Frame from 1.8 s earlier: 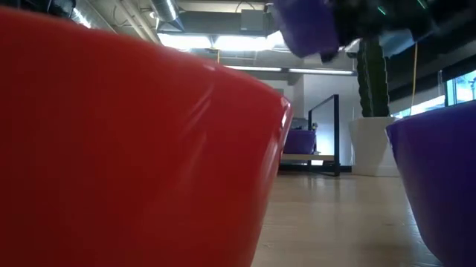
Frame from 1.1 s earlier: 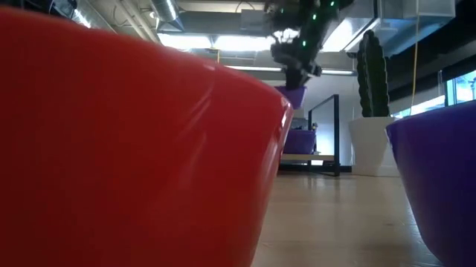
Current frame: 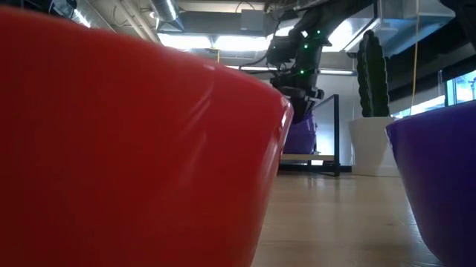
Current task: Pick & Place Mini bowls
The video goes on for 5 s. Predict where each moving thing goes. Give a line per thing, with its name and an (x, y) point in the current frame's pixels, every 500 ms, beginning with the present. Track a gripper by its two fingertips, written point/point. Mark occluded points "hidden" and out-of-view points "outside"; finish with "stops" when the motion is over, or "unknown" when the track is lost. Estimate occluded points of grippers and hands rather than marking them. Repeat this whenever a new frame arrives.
purple mini bowl: (297, 126) (298, 129) (298, 132) (298, 138) stops
left gripper: outside outside outside outside outside outside outside (140, 29)/(144, 31) (74, 78)/(123, 82) (48, 141)/(108, 141) (51, 175)/(82, 175)
right gripper: (294, 124)/(299, 123) (293, 110)/(296, 110) (298, 112)/(301, 111) (306, 122)/(309, 122) (258, 36)/(263, 36) outside outside (393, 1)/(396, 4) stops

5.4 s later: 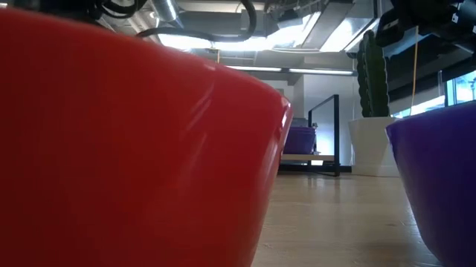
wooden shelf with black frame: (268, 145) (268, 145) (268, 145) (268, 145) (268, 145) (268, 145) (268, 145) (268, 145) (263, 141) (228, 144) (219, 145)
blue mini bowl: hidden (43, 12) (107, 17) (119, 32) (162, 5) hidden hidden hidden hidden hidden hidden
left gripper: (59, 178)/(67, 178) (48, 26)/(56, 26) (80, 29)/(87, 29) (98, 37)/(104, 37) (141, 9)/(146, 9) (163, 38)/(168, 38) (180, 80)/(185, 80) (197, 122)/(202, 122) (185, 111)/(195, 111) (172, 74)/(182, 74) (170, 40)/(177, 40)
right gripper: (391, 0)/(395, 2) (389, 0)/(393, 2) (388, 0)/(392, 2) (387, 0)/(391, 2) (387, 0)/(391, 2) (386, 0)/(390, 2) (385, 0)/(389, 3) (385, 1)/(388, 3) (384, 1)/(387, 3) (381, 2)/(384, 5) (373, 9)/(375, 13)

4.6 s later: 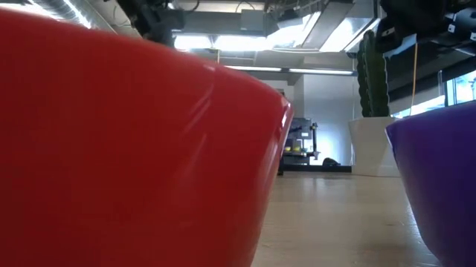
wooden shelf with black frame: (219, 145) (219, 145) (219, 145) (219, 145) (219, 145) (219, 145) (219, 145) (233, 145) (239, 145) stops
left gripper: (170, 65)/(178, 65) (170, 34)/(177, 34) (134, 24)/(141, 24) (104, 51)/(113, 51) (92, 94)/(108, 94) (92, 103)/(110, 103) (104, 115)/(119, 115) (130, 122)/(141, 122) (138, 126)/(147, 126) (138, 126)/(147, 126) (123, 119)/(134, 119)
right gripper: (380, 2)/(383, 5) (371, 10)/(372, 14) (365, 17)/(366, 21) (352, 32)/(353, 36) (311, 72)/(312, 75) (292, 100)/(293, 102) (292, 104)/(293, 105) (293, 105)/(295, 106) (297, 115)/(298, 116) (295, 114)/(297, 116) (300, 121)/(302, 122)

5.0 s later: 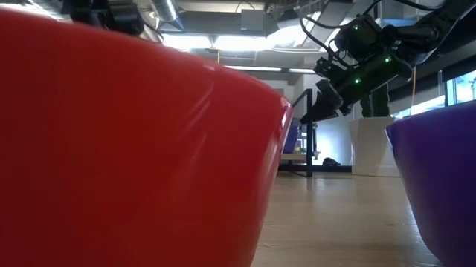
left gripper: (123, 119)/(134, 119) (97, 119)/(108, 119) (115, 84)/(126, 84) (124, 64)/(137, 64) (117, 106)/(136, 106) (126, 136)/(143, 136) (130, 143)/(144, 143) (136, 105)/(146, 105) (152, 15)/(158, 16) (87, 27)/(96, 29) outside
right gripper: (300, 121)/(302, 122) (318, 138)/(320, 139) (331, 141)/(334, 143) (340, 138)/(343, 141) (336, 128)/(340, 131) (335, 128)/(340, 131) (335, 128)/(339, 131) (338, 130)/(342, 133) (345, 135)/(349, 138) (331, 115)/(335, 118) (315, 98)/(319, 102)

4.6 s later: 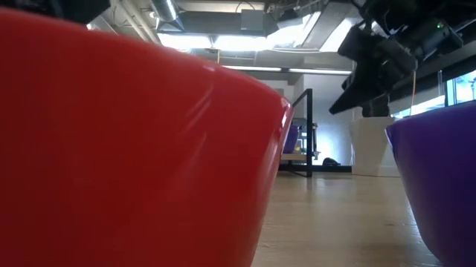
right gripper: (329, 111)/(332, 114) (312, 95)/(316, 99) (295, 80)/(300, 85) (277, 65)/(283, 70) (242, 104)/(271, 111) (227, 139)/(281, 142) (222, 173)/(267, 188) (235, 145)/(245, 152) (238, 17)/(242, 22) (230, 45)/(234, 48) (222, 73)/(226, 75)

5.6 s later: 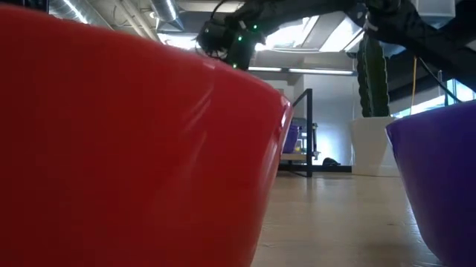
right gripper: (221, 115)/(225, 116) (215, 124)/(221, 125) (211, 123)/(223, 125) (207, 89)/(217, 91) (202, 55)/(211, 56) (217, 5)/(222, 6) outside outside outside outside outside

